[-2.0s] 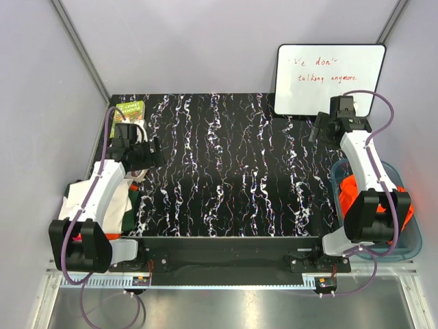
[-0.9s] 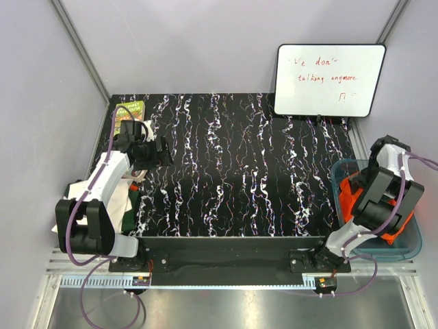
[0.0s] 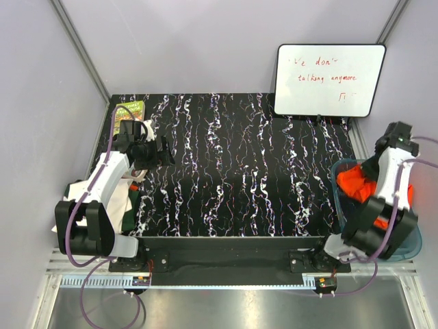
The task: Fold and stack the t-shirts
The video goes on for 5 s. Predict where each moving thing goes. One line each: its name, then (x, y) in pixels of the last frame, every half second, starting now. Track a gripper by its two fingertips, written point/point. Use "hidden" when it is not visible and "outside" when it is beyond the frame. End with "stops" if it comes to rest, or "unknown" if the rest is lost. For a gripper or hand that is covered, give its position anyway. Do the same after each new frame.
orange t-shirt: (373, 192) (341, 159) (263, 161) (234, 170) (231, 171) (231, 170) (228, 168) (224, 160) (222, 157) (231, 160) (232, 165)
robot's left gripper: (154, 167)/(174, 163) (159, 164)/(179, 160) (162, 162)/(182, 158) (172, 160)/(191, 158) (189, 165)/(208, 164) (189, 177)/(197, 176) (192, 166)/(192, 166) (186, 149)/(186, 149) (167, 139)/(168, 139) (148, 138)/(148, 138) (130, 162)/(152, 155)
robot's right gripper: (365, 181)/(365, 181) (327, 131)/(327, 131) (238, 151)/(238, 151) (194, 180)/(213, 176) (235, 167)/(257, 164) (253, 163)/(276, 163) (258, 170)/(279, 170) (254, 164)/(259, 165) (264, 167)/(264, 167) (295, 163)/(295, 163) (292, 160)/(292, 160)

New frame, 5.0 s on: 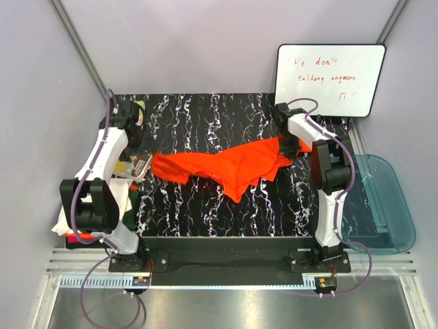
orange t-shirt: (233, 164) (230, 167) (230, 167) (230, 167) (230, 166) (217, 161) (209, 158) stops
robot's left gripper: (131, 160)/(151, 153) (186, 151)/(206, 155) (203, 167)/(221, 177) (204, 181)/(223, 190) (223, 192)/(223, 192) (190, 128)/(190, 128) (174, 126)/(174, 126) (175, 111)/(175, 110) (171, 124)/(186, 114) (185, 158)/(202, 151) (185, 160)/(200, 154)
robot's right gripper: (292, 159)/(292, 159) (282, 162)/(298, 159) (279, 154)/(301, 153) (279, 157)/(301, 155) (279, 157)/(302, 156) (277, 158)/(300, 157) (268, 156)/(290, 157) (283, 154)/(304, 157) (287, 149)/(308, 154) stops

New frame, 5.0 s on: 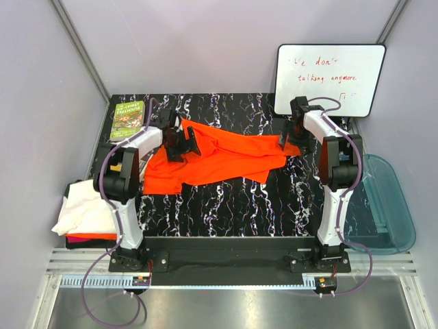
orange t-shirt: (209, 156) (210, 154) (210, 154) (210, 154) (210, 154) (210, 154) (210, 154) (210, 154) (211, 152) (215, 143) (214, 149)
robot's left gripper: (184, 160)/(200, 154) (194, 149)/(194, 149) (185, 140)/(191, 138) (183, 135)/(191, 132) (189, 152)/(198, 148) (196, 151)/(197, 151) (187, 153)/(199, 150) (190, 155)/(198, 152) (189, 138)/(189, 138) (172, 101)/(172, 101) (172, 119)/(172, 119)
robot's right gripper: (284, 150)/(304, 155) (289, 149)/(309, 154) (291, 144)/(310, 152) (291, 147)/(295, 149) (289, 148)/(289, 148) (289, 148)/(289, 148) (289, 147)/(289, 147) (289, 147)/(289, 147) (291, 145)/(291, 145) (298, 118)/(298, 118) (287, 144)/(301, 152)

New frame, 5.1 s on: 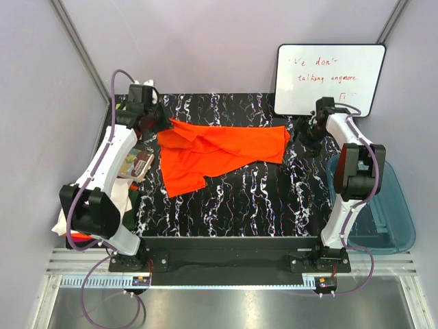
orange t-shirt: (214, 151) (214, 152) (214, 152) (214, 152) (213, 152) (213, 151) (217, 143) (219, 141) (215, 166) (226, 186) (228, 180)
robot's left gripper: (172, 125)/(172, 125) (173, 130)/(174, 130) (176, 131)/(177, 131) (178, 132)/(178, 132) (178, 133)/(179, 132) (179, 133)/(179, 133) (170, 107)/(170, 107) (130, 103)/(130, 103) (96, 117)/(96, 117) (165, 108)/(165, 108) (180, 116)/(180, 116)
robot's right gripper: (286, 148)/(301, 157) (281, 153)/(292, 162) (279, 155)/(284, 160) (279, 156)/(281, 158) (276, 158)/(276, 158) (272, 144)/(272, 144) (289, 105)/(289, 105) (324, 103)/(324, 103) (342, 130)/(342, 130) (307, 126)/(307, 126) (286, 133)/(286, 133)

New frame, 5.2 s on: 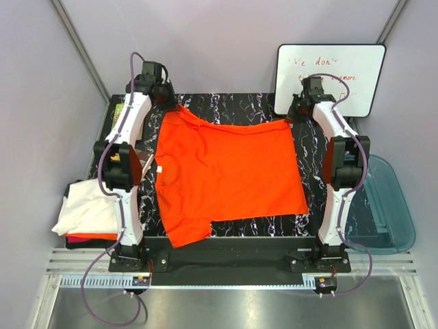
orange t-shirt: (226, 174) (225, 181) (225, 185) (223, 186) (223, 187) (223, 188) (223, 184) (223, 178) (224, 172) stops
robot's left gripper: (179, 109)/(180, 109) (174, 141)/(174, 141) (169, 160)/(170, 160) (168, 175)/(168, 175) (157, 195)/(177, 186) (168, 172)/(168, 172) (179, 169)/(179, 169) (187, 147)/(187, 147) (184, 138)/(185, 138) (162, 179)/(185, 171) (163, 222)/(185, 214)
robot's right gripper: (286, 121)/(286, 121) (286, 143)/(286, 143) (289, 148)/(289, 148) (282, 154)/(298, 159) (283, 154)/(303, 160) (289, 155)/(289, 155) (270, 158)/(270, 158) (271, 149)/(271, 149) (275, 143)/(280, 144) (289, 167)/(306, 177) (285, 189)/(300, 198)

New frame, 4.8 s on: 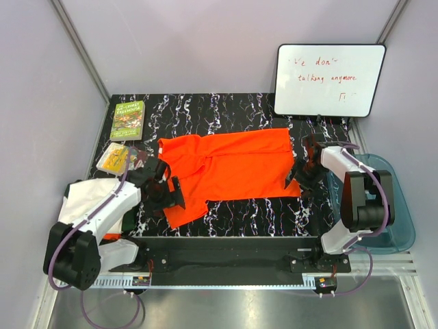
orange t-shirt: (224, 171) (224, 170) (225, 167) (226, 161) (226, 156) stops
robot's left gripper: (162, 215)/(184, 207) (170, 221)/(187, 216) (180, 214)/(180, 214) (180, 183)/(180, 183) (174, 164)/(174, 164) (178, 157)/(178, 157) (165, 152)/(184, 142) (190, 163)/(190, 163) (185, 172)/(185, 172) (192, 160)/(192, 160) (198, 132)/(198, 132)
robot's right gripper: (286, 188)/(301, 198) (287, 192)/(296, 198) (288, 190)/(288, 190) (287, 171)/(287, 171) (283, 163)/(283, 163) (273, 149)/(290, 159) (273, 145)/(291, 155) (274, 140)/(291, 150) (273, 140)/(291, 150) (273, 142)/(291, 152) (273, 148)/(290, 158)

